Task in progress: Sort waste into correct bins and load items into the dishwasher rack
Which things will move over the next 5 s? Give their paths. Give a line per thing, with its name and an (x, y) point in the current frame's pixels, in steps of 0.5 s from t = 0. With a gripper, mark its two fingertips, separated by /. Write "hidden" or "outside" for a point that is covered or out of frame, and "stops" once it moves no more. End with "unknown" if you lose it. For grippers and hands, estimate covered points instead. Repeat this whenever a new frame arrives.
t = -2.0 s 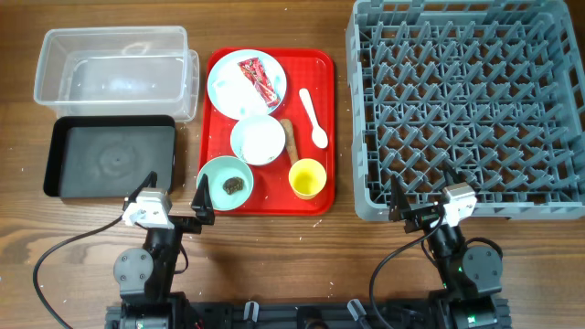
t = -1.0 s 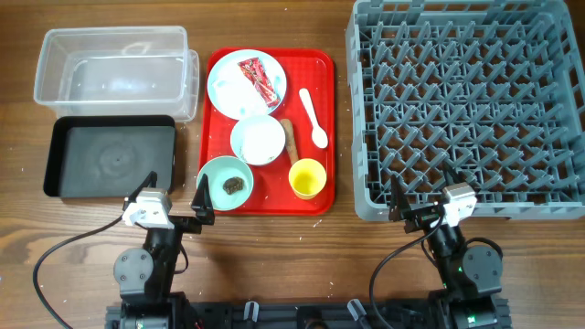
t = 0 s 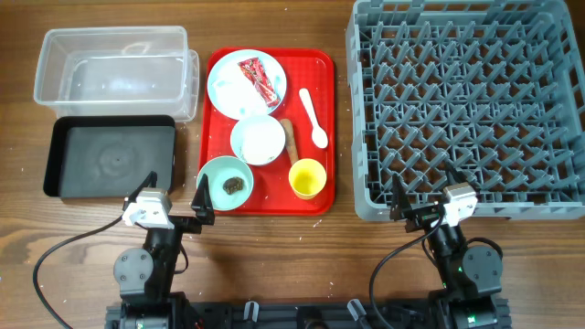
red wrapper: (259, 80) (259, 80) (259, 80) (259, 81) (261, 86) (233, 85) (184, 80) (146, 76) stops
crumpled white napkin: (240, 89) (240, 89) (240, 89) (241, 89) (243, 91) (217, 91) (172, 88) (135, 86) stops
robot's left gripper: (156, 173)/(204, 175) (156, 173)/(204, 175) (133, 144)/(188, 148) (182, 34)/(231, 31) (234, 83)/(273, 77) (248, 87)/(248, 87) (183, 27)/(183, 27) (106, 66)/(145, 44) (185, 94)/(225, 81) (238, 152)/(274, 151) (246, 197)/(262, 196)
robot's right gripper: (396, 175)/(444, 164) (397, 172)/(447, 161) (414, 124)/(478, 103) (400, 75)/(454, 45) (386, 98)/(431, 72) (388, 96)/(428, 79) (387, 96)/(429, 80) (386, 96)/(430, 79) (383, 91)/(432, 78) (382, 89)/(432, 77) (380, 85)/(429, 75)

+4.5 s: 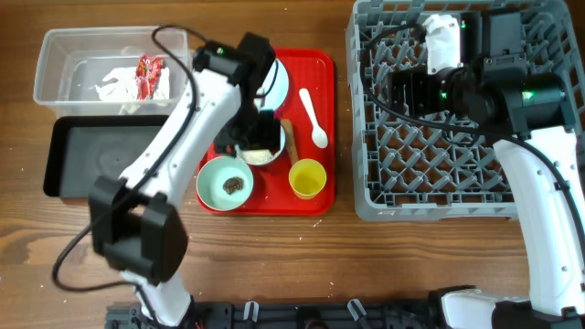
light blue plate: (249, 83) (245, 89) (242, 94) stops
light blue bowl: (258, 140) (256, 145) (255, 150) (255, 150) (255, 150) (255, 150) (245, 148) (218, 143) (192, 139) (163, 137) (131, 138)
mint green bowl: (225, 183) (220, 181) (215, 179) (117, 147) (150, 124) (199, 176) (220, 195) stops
carrot: (291, 144) (290, 149) (289, 153) (289, 153) (289, 153) (289, 153) (288, 153) (286, 153) stops
dark brown food scrap: (233, 186) (226, 183) (219, 180) (115, 159) (109, 186) hidden (109, 186) hidden hidden hidden (108, 186)
white rice: (260, 146) (259, 151) (258, 156) (258, 156) (258, 156) (258, 156) (247, 155) (219, 150) (190, 146) (161, 148) (130, 160)
robot's left gripper: (238, 152)/(274, 151) (246, 197)/(262, 196) (241, 176)/(241, 176) (113, 135)/(113, 135) (133, 116)/(133, 116) (232, 187)/(232, 187) (244, 195)/(260, 195) (261, 161)/(278, 170) (278, 137)/(278, 137) (138, 131)/(138, 131) (97, 124)/(97, 124)
robot's right gripper: (382, 89)/(432, 77) (380, 85)/(429, 75) (379, 83)/(429, 72) (378, 78)/(426, 72) (377, 77)/(426, 71) (378, 83)/(427, 78) (377, 80)/(426, 74) stops

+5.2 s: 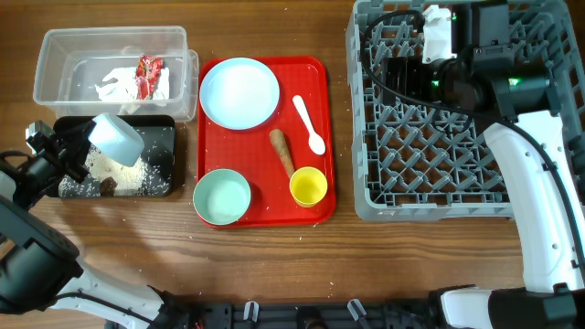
light blue bowl: (116, 139) (215, 146) hidden hidden (250, 150) stops
yellow cup: (308, 186) (308, 186) (308, 186) (307, 181) (288, 108) (269, 89) (330, 115) (403, 148) (422, 178) (420, 187) (420, 187)
robot's left gripper: (95, 124)/(95, 123) (243, 137)/(243, 137) (250, 144)/(272, 146) (298, 179)/(307, 182) (267, 104)/(267, 104) (257, 90)/(257, 90) (257, 89)/(256, 87) (238, 100)/(249, 96) (220, 107)/(238, 101) (215, 111)/(238, 104) (185, 111)/(212, 99)
robot's right gripper: (377, 77)/(425, 72) (376, 75)/(425, 69) (376, 75)/(425, 70) (376, 75)/(425, 70) (329, 76)/(356, 59) (274, 98)/(274, 72) (268, 96)/(268, 79) (405, 124)/(435, 129) (400, 179)/(442, 187) (355, 74)/(394, 70) (302, 115)/(321, 107)

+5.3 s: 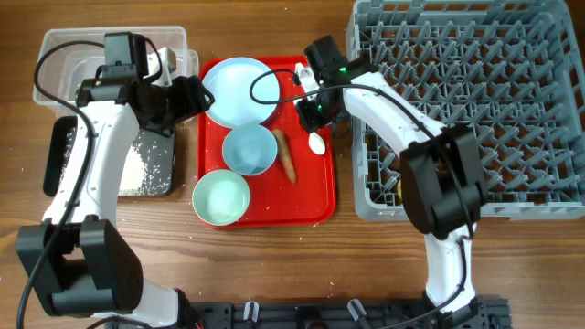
light blue bowl: (250, 150) (250, 150) (250, 150) (250, 150) (255, 143) (261, 136) (267, 130) (375, 50) (411, 24) (397, 34) (384, 44)
white plastic spoon: (309, 125) (339, 116) (370, 106) (400, 97) (400, 102) (400, 107) (400, 111) stops
carrot: (285, 155) (285, 155) (285, 155) (285, 155) (289, 155) (293, 155) (297, 154) (312, 153) (318, 153) stops
robot's left gripper: (185, 112)/(213, 99) (184, 112)/(213, 99) (184, 112)/(214, 99) (184, 112)/(214, 99) (180, 114)/(212, 100) (136, 125)/(173, 103) stops
robot's right gripper: (303, 124)/(318, 117) (308, 128)/(309, 127) (380, 63)/(381, 63) (397, 87)/(401, 87) (323, 91)/(348, 90) (268, 158)/(280, 158) (293, 134)/(293, 134) outside (416, 16)/(416, 16) (371, 37)/(394, 16) (282, 80)/(314, 58)

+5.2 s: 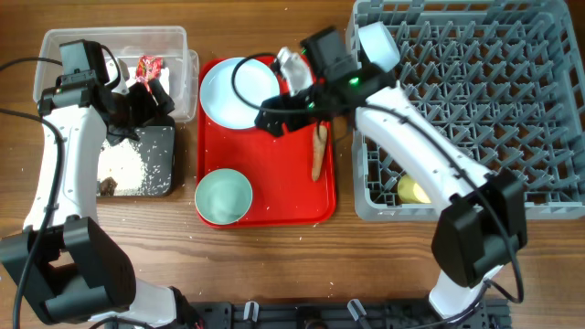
light blue plate: (239, 93) (239, 93) (239, 93) (239, 93) (239, 93) (239, 93) (239, 93) (242, 96) (245, 100) (249, 104) (351, 76)
mint green bowl: (224, 196) (225, 193) (227, 188) (247, 164) (409, 62) (409, 80) (393, 102) (385, 112) stops
robot's right gripper: (258, 122)/(287, 109) (249, 176)/(269, 174) (253, 184)/(254, 184) (277, 157)/(277, 157) (424, 69)/(425, 69) (423, 79)/(423, 79) (380, 104)/(395, 88) (277, 64)/(306, 58) (266, 108)/(278, 111) (290, 102)/(290, 102) (522, 4)/(523, 4)

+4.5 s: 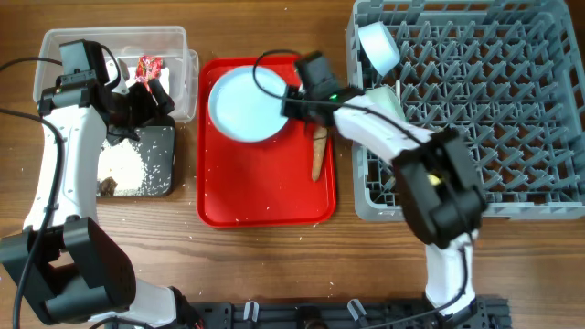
light blue plate: (249, 104) (351, 76) (433, 54) stops
carrot: (318, 153) (318, 153) (318, 153) (318, 153) (318, 153) (316, 152) (308, 150) (304, 151) (103, 164) (113, 170) (114, 171)
robot's left gripper: (135, 126)/(172, 103) (135, 126)/(172, 103) (135, 126)/(172, 103) (144, 132)/(179, 108) (274, 130)/(315, 134) (290, 147)/(323, 161) (303, 143)/(311, 147) (282, 131)/(289, 134) (96, 149)/(102, 143) (107, 181)/(125, 155) (68, 158)/(95, 116)
robot's right gripper: (290, 102)/(290, 102) (522, 4)/(523, 4) (432, 32)/(468, 10) (404, 67)/(460, 54) (492, 67)/(555, 79) (485, 72)/(545, 84) (485, 72)/(545, 84) (485, 72)/(545, 84) (485, 73)/(545, 85) (486, 71)/(546, 83) (531, 180)/outside

